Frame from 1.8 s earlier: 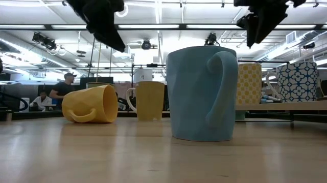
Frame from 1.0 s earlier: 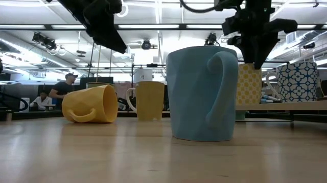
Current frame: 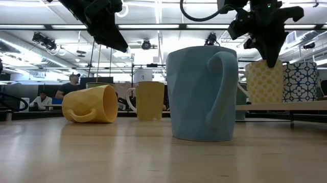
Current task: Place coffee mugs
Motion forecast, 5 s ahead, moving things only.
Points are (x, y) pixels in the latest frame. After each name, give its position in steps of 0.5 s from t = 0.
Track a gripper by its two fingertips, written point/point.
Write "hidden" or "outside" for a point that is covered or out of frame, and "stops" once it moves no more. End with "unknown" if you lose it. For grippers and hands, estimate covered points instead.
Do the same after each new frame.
robot's right gripper: (271, 67)/(270, 67) (267, 68)/(266, 68) (268, 67)/(265, 68) (269, 66)/(264, 68) (262, 45)/(256, 48) (238, 37)/(236, 40) (208, 28)/(207, 32) (202, 3)/(200, 10) outside (190, 32)/(186, 41) (193, 70)/(188, 75)

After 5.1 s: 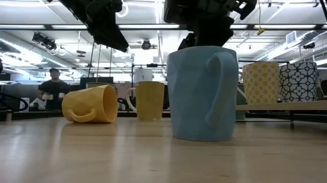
light blue faceted mug: (202, 93) (209, 94) (205, 96) (201, 98) (197, 99) stops
robot's right gripper: (195, 73)/(190, 77) (196, 78)/(196, 78) (198, 82)/(198, 82) (207, 82)/(207, 82) (205, 82)/(207, 83) (204, 82)/(208, 83) (203, 82)/(209, 83) (204, 72)/(208, 74) (193, 61)/(191, 63) (178, 52)/(172, 53) (184, 66)/(177, 67)

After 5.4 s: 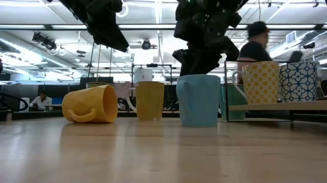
light blue faceted mug: (199, 101) (199, 101) (199, 99) (235, 62) (276, 23) (318, 41) (325, 70) (323, 76) stops
robot's right gripper: (188, 83)/(182, 83) (190, 91)/(186, 91) (190, 88)/(189, 88) (209, 52)/(209, 53) (275, 23)/(275, 24) outside outside outside outside outside outside

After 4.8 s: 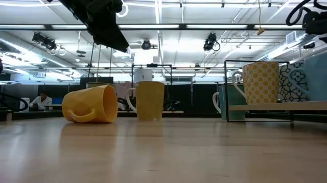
robot's left gripper: (127, 51)/(128, 46) (127, 51)/(128, 46) (127, 51)/(128, 46) (128, 46)/(132, 38) (139, 32)/(146, 24) (117, 63)/(128, 62) (109, 79)/(120, 83) (98, 81)/(107, 87) (97, 81)/(106, 86) (94, 87)/(103, 95) (89, 87)/(95, 94)
robot's right gripper: outside outside outside (316, 23)/(322, 30) (310, 10)/(311, 20) outside/(305, 11) outside outside outside/(299, 1) outside/(298, 0) outside

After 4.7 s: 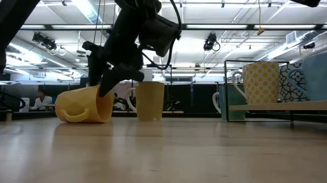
yellow faceted mug: (85, 105) (98, 100) (111, 95) (129, 90) (166, 81) (197, 75) (201, 83) (206, 91) (210, 97) stops
robot's left gripper: (90, 88)/(98, 96) (89, 88)/(93, 92) (90, 89)/(91, 91) (145, 75)/(146, 75) (222, 48)/(222, 46) (209, 57)/(208, 56) (215, 81)/(213, 81) (222, 82)/(219, 82) (221, 50)/(218, 48) (181, 16)/(175, 8) (142, 44)/(138, 36)
robot's right gripper: outside outside outside outside outside outside outside outside outside outside (237, 1)/(222, 8)

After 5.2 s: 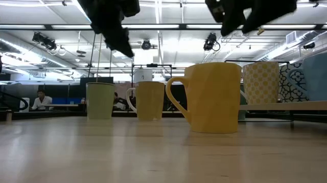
yellow faceted mug: (210, 97) (210, 97) (217, 97) (217, 91) (219, 60) (259, 35) (289, 61) (293, 74) stops
robot's left gripper: (132, 56)/(129, 50) (140, 54)/(138, 47) (142, 53)/(140, 46) stops
robot's right gripper: (241, 34)/(224, 36) (247, 72)/(230, 69) (247, 93)/(231, 89) (239, 91)/(238, 91) (238, 50)/(236, 50) (279, 14)/(277, 15) (318, 54)/(315, 55) (317, 68)/(315, 68) (318, 68)/(312, 68) (320, 68)/(311, 68) (326, 68)/(307, 69)

